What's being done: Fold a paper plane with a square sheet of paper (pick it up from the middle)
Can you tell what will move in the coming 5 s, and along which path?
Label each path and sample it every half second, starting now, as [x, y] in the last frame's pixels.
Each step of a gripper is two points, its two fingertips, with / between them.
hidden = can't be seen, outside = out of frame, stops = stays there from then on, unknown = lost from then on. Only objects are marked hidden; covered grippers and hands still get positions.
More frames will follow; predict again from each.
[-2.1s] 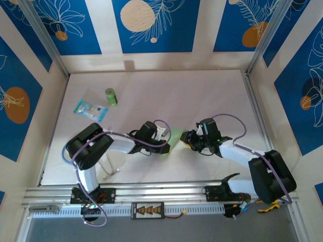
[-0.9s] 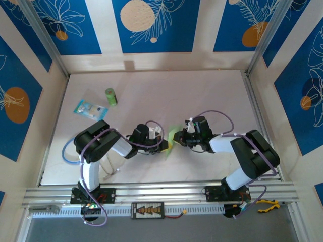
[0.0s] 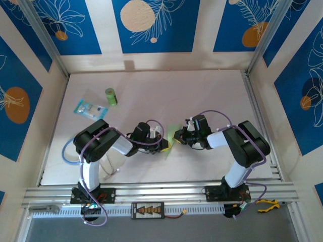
robot's left gripper: [170, 146]/[170, 146] [168, 147]/[169, 146] [167, 149]/[168, 149] [166, 151]/[168, 151] [165, 152]/[166, 152] [165, 153]/[166, 153] [164, 154]/[164, 154] [162, 155]/[163, 155] [165, 148]/[166, 148] [171, 148]/[172, 148] [167, 152]/[168, 152]

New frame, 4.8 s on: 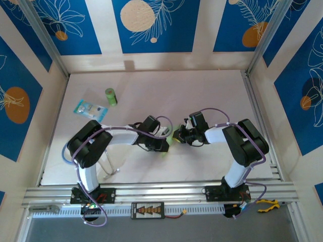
robot's left gripper: [168, 151]/[168, 151] [166, 153]/[167, 153] [164, 155]/[164, 155] [164, 155]/[164, 155] [164, 156]/[164, 156] [160, 159]/[160, 159] [156, 161]/[156, 161] [166, 148]/[166, 148] stops
robot's right gripper: [173, 137]/[173, 138] [173, 137]/[173, 138] [171, 137]/[172, 138] [169, 134]/[170, 134] [166, 140]/[166, 140] [166, 140]/[166, 140] [167, 140]/[167, 140] [166, 139]/[167, 139] [168, 138]/[168, 138] [167, 138]/[168, 138] [172, 135]/[172, 135]

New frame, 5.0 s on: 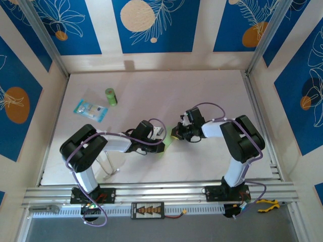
robot's left gripper: [164, 149]/[164, 149] [164, 149]/[164, 149] [164, 150]/[164, 150] [162, 151]/[162, 151] [168, 143]/[168, 143] [168, 146]/[169, 147] [159, 155]/[159, 155] [152, 155]/[153, 155] [152, 146]/[154, 146] [155, 145]/[158, 145] [155, 146]/[158, 146]
robot's right gripper: [172, 135]/[172, 135] [179, 128]/[179, 128] [182, 121]/[182, 121] [176, 132]/[177, 132] [176, 132]/[176, 132] [175, 132]/[176, 132] [175, 132]/[175, 132] [173, 133]/[173, 133] [175, 136]/[176, 137] [173, 140]/[174, 140] [173, 140]/[174, 140]

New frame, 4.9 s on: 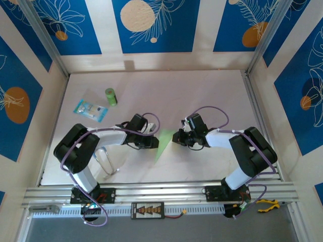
robot's left gripper: [155, 146]/[158, 146] [155, 147]/[158, 147] [156, 148]/[159, 148] [158, 148]/[161, 148] [161, 147]/[163, 146] [162, 149]/[164, 148] [163, 145]/[163, 145] [160, 145]/[160, 144] stops
robot's right gripper: [173, 140]/[174, 140] [172, 141]/[173, 141] [171, 141]/[172, 141] [170, 141]/[171, 142] [169, 141]/[171, 142] [169, 141]/[171, 142] [169, 140]/[172, 141] [164, 141]/[169, 142] [162, 142]/[167, 143] [165, 141]/[170, 143] [166, 144]/[168, 144]

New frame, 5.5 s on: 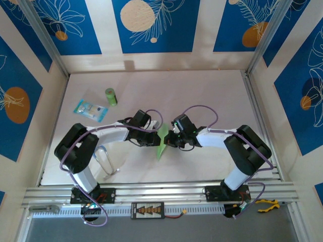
green paper plane: [162, 139] [161, 139] [161, 139] [160, 139] [151, 136] [149, 136] [150, 137] [152, 137] [153, 136] [155, 134] [155, 132]
robot's left gripper: [159, 145]/[160, 145] [158, 146]/[160, 146] [158, 148]/[160, 148] [158, 147]/[158, 147] [148, 140]/[148, 140] [147, 142]/[147, 142] [147, 143]/[149, 143] [149, 143]/[151, 143] [149, 141]/[153, 142] [149, 139]/[155, 140] [149, 139]/[156, 139]
robot's right gripper: [165, 142]/[165, 142] [164, 142]/[164, 142] [164, 142]/[164, 142] [164, 141]/[167, 142] [170, 141]/[174, 143] [171, 141]/[174, 143] [170, 141]/[174, 143] [170, 141]/[174, 143] [173, 139]/[177, 141] [180, 136]/[184, 138] [183, 136]/[187, 138]

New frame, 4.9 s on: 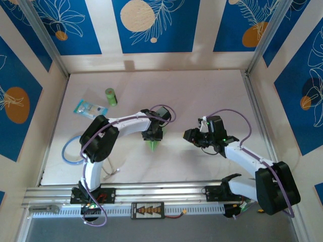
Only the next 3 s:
robot's left gripper: [149, 139]/[156, 139] [149, 138]/[156, 138] [149, 136]/[156, 136] [147, 130]/[154, 130] [124, 117]/[137, 116] [88, 123]/[106, 118] [94, 119]/[111, 120]
robot's right gripper: [183, 136]/[187, 138] [184, 136]/[187, 139] [186, 137]/[189, 139] [190, 133]/[194, 136] [206, 119]/[216, 122] [203, 117]/[219, 116] [204, 113]/[220, 113]

